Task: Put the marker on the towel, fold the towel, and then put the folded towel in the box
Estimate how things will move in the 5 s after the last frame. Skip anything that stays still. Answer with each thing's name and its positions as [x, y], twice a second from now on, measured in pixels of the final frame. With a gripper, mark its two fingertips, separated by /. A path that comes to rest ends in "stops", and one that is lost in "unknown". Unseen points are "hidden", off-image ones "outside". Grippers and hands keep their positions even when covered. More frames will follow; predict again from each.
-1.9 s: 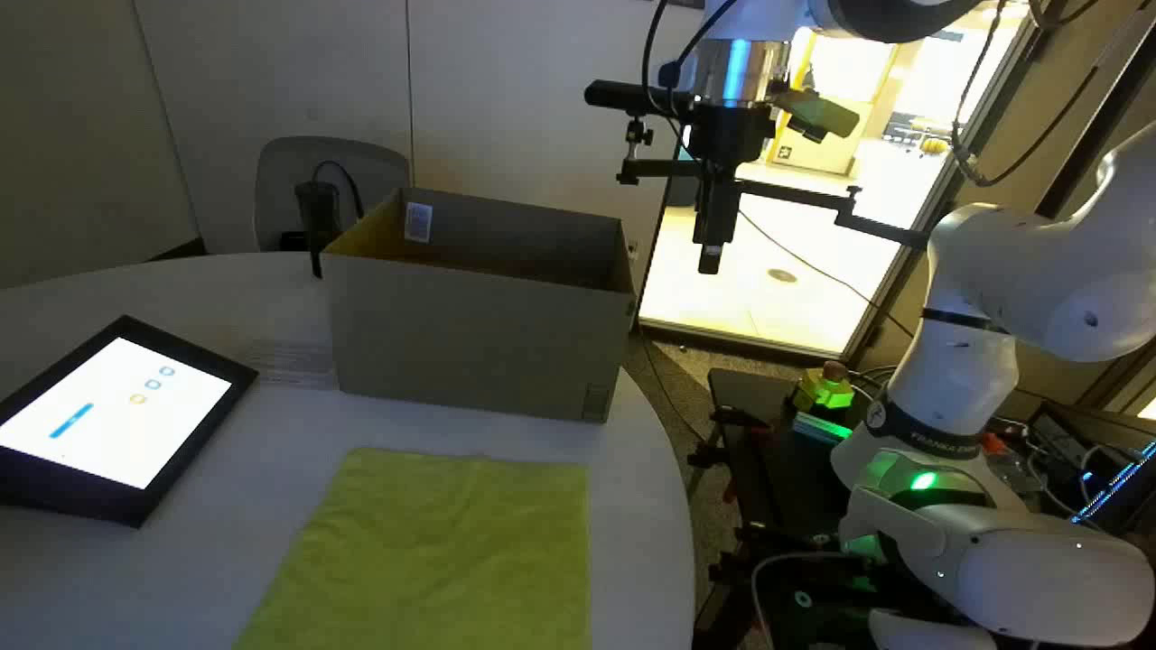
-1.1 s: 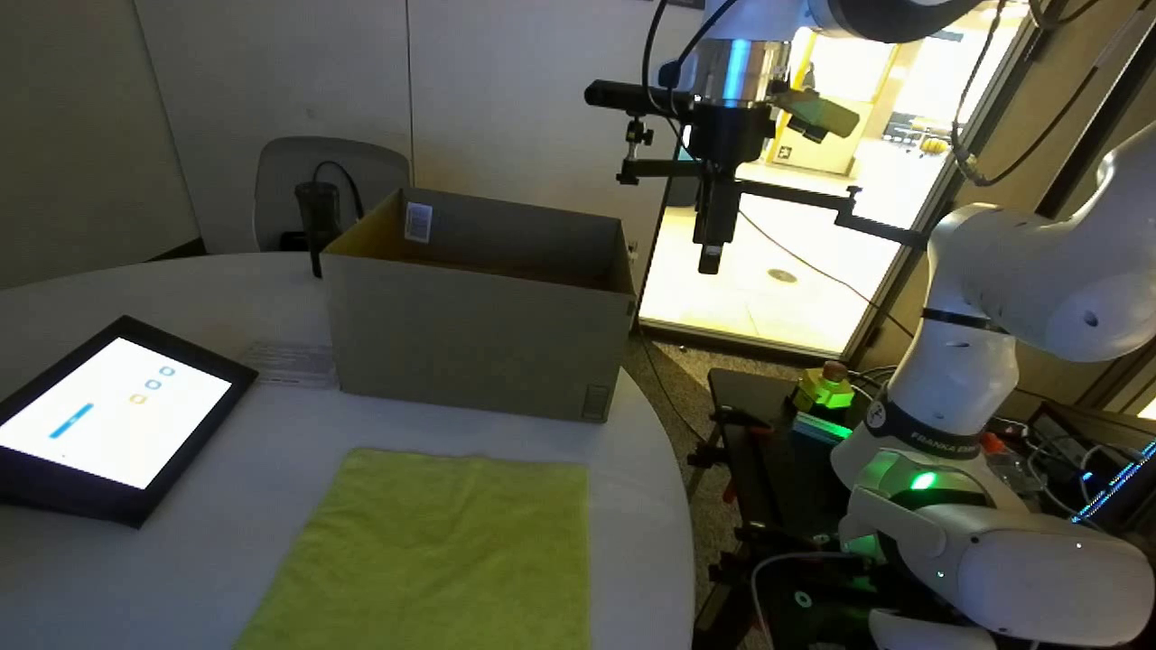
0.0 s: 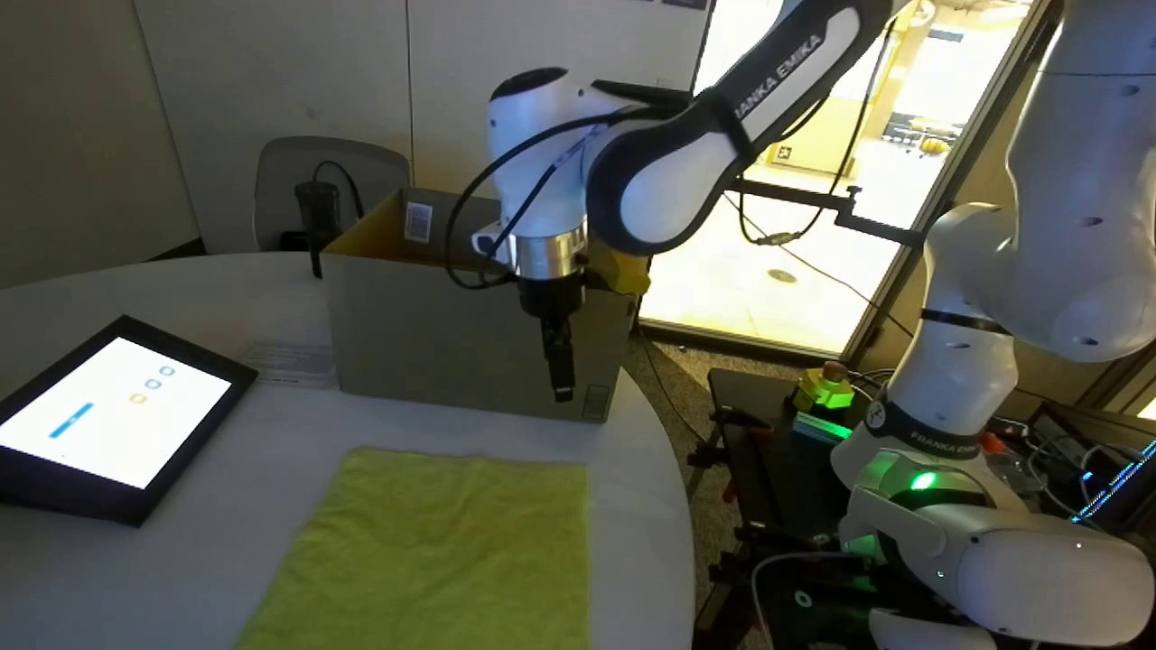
black and white marker: hidden hidden hidden hidden hidden hidden hidden hidden hidden [343, 587] [367, 573]
gripper: [556, 353]/[564, 396] [484, 430]/[495, 483] [421, 514]/[431, 582] [398, 611]/outside outside outside outside outside outside [383, 623]/[385, 641] [387, 523]/[386, 537]

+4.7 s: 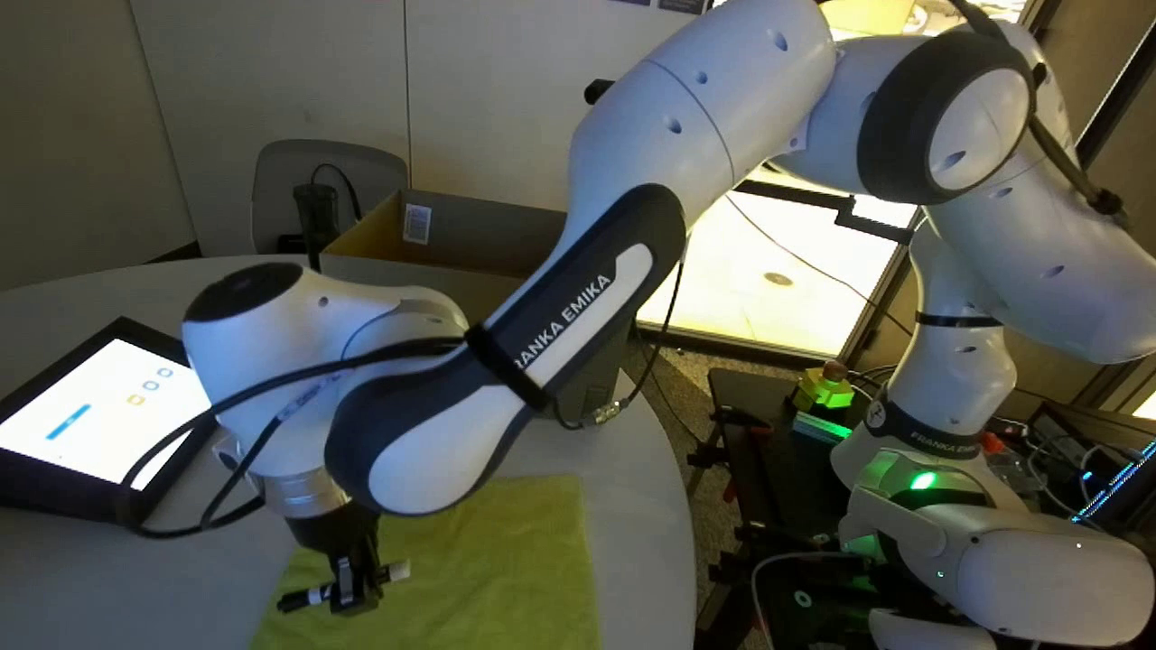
black and white marker: [343, 587] [378, 566] [414, 545] [439, 558] stops
gripper: [373, 581]/[373, 598] [404, 518]/[403, 531] [437, 543]/[437, 556] [465, 539]/[465, 563] [471, 514]/[469, 570] [490, 499]/[488, 558] [524, 467]/[514, 517] [528, 460]/[505, 502] [551, 478]/[523, 521] [566, 481]/[536, 523] [570, 472]/[542, 510]

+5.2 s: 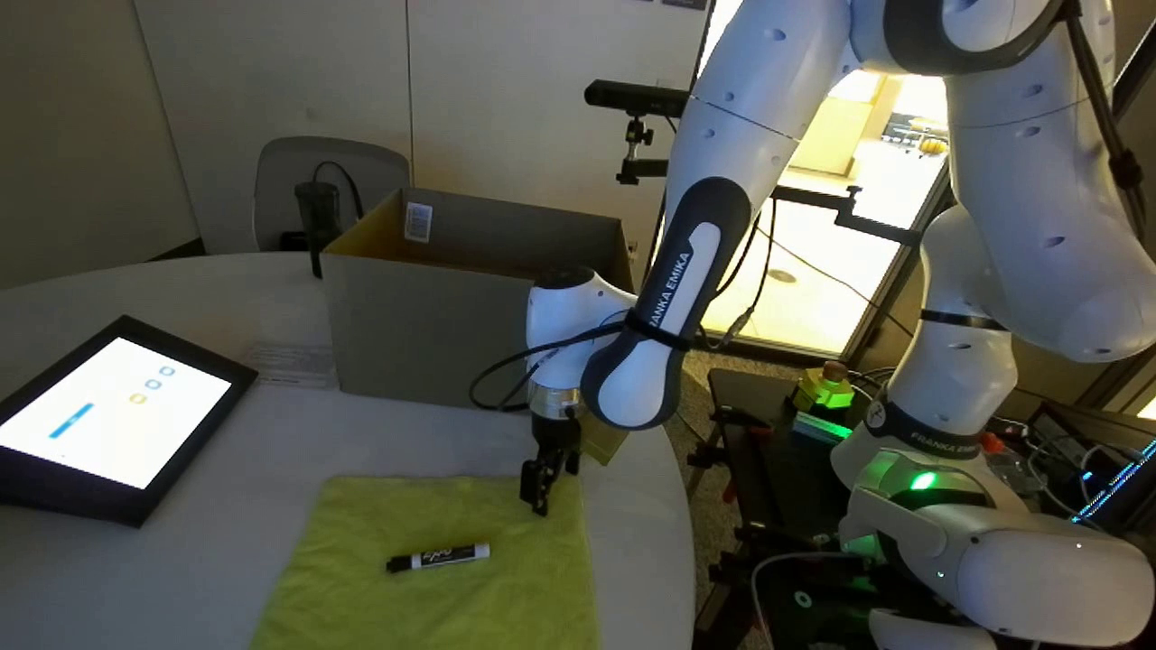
yellow-green towel: [437, 589] [440, 586] [443, 583] [443, 585] [443, 587] [443, 589] [443, 594] [440, 603] [438, 609] stops
gripper: [570, 473]/[541, 511] [565, 478]/[541, 510] [552, 496]/[545, 507] [552, 502]/[548, 510] [563, 507]/[562, 514] [558, 519]/[560, 525] [547, 561]/[549, 567] [541, 641]/[546, 648] outside outside [446, 619]/outside

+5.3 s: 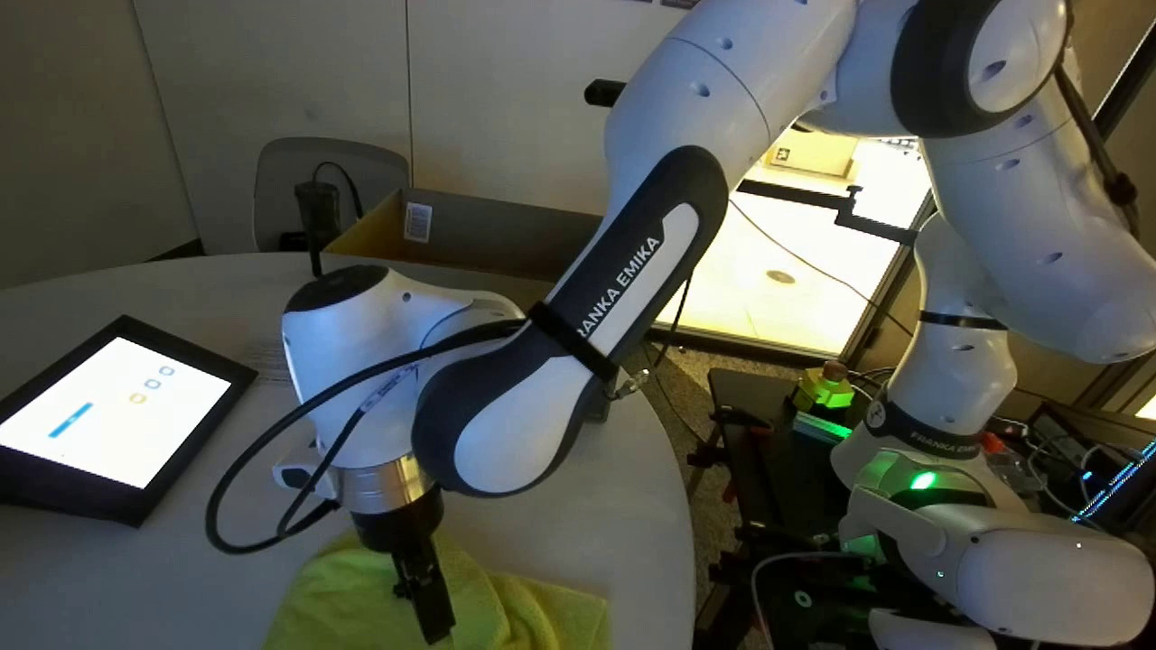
black and white marker: hidden [444, 589] [444, 589] [444, 589] [444, 588] [444, 586] [444, 584] [443, 598] [441, 625] hidden hidden
yellow-green towel: [437, 612] [437, 612] [437, 612] [437, 612] [437, 612] [437, 612] [437, 612] [440, 620] [449, 637] [472, 645] [486, 647]
gripper: [412, 567]/[439, 632] [389, 481]/[384, 542] [413, 471]/[398, 527] [433, 482]/[417, 537] [435, 483]/[418, 538] [430, 497]/[422, 524] [424, 518]/[421, 527] [408, 549]/[406, 559] [401, 604]/[401, 617] [396, 646]/outside outside

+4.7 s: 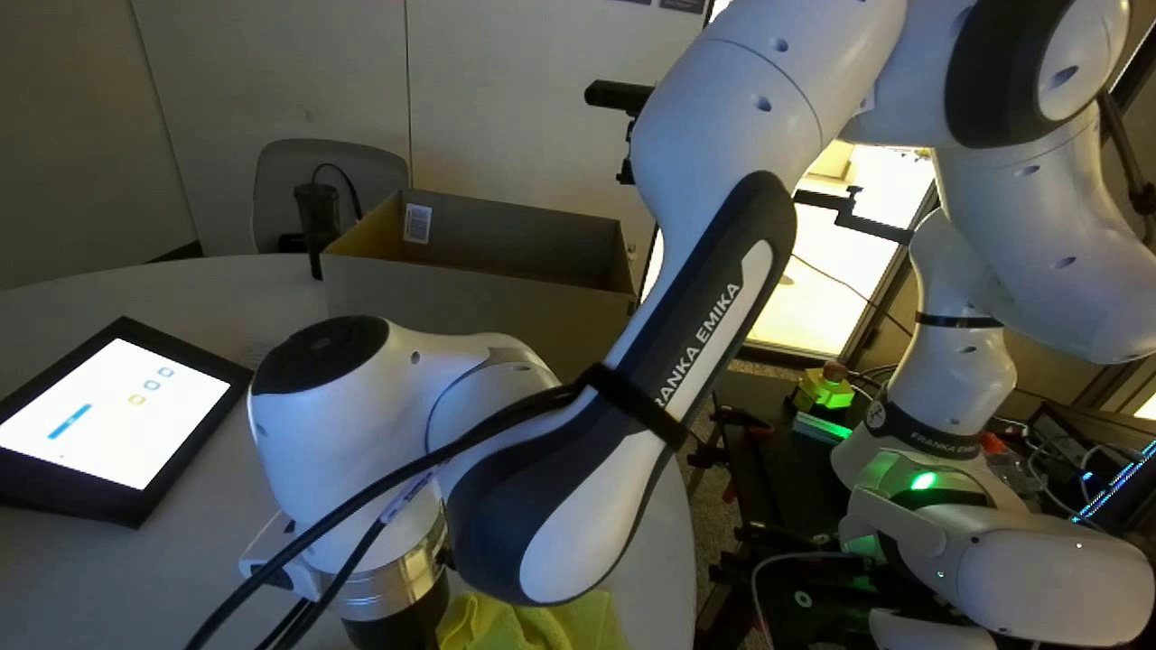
yellow-green towel: [484, 646] [487, 648] [451, 636] [412, 622] [396, 608] [400, 595] [405, 581] [400, 571] [391, 565] stops
gripper: outside outside outside outside [351, 541]/[348, 551] [361, 496]/[344, 538] [380, 514]/[362, 584] [456, 556]/[458, 629] [485, 588]/outside [459, 568]/[476, 643] [444, 553]/[455, 627]

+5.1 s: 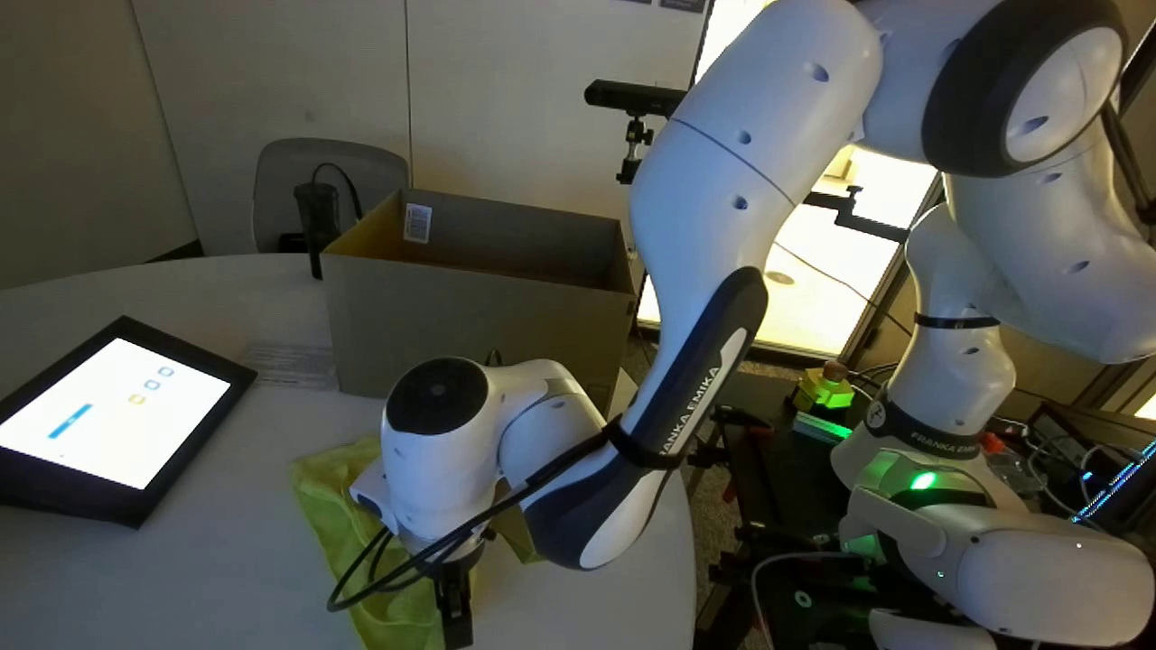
yellow-green towel: [385, 560] [390, 564] [395, 569] [394, 557] [388, 534] [382, 511] [380, 511] [380, 512] [380, 514] [384, 517] [392, 519]
gripper: [444, 554]/[455, 627] [447, 576]/[452, 609] [459, 604]/[462, 613] [439, 571]/[442, 585] [426, 513]/[428, 525] [410, 458]/[409, 469] [402, 449]/[400, 458] [410, 450]/[403, 478] [405, 427]/[388, 483] [418, 439]/[400, 496] [425, 456]/[407, 516]

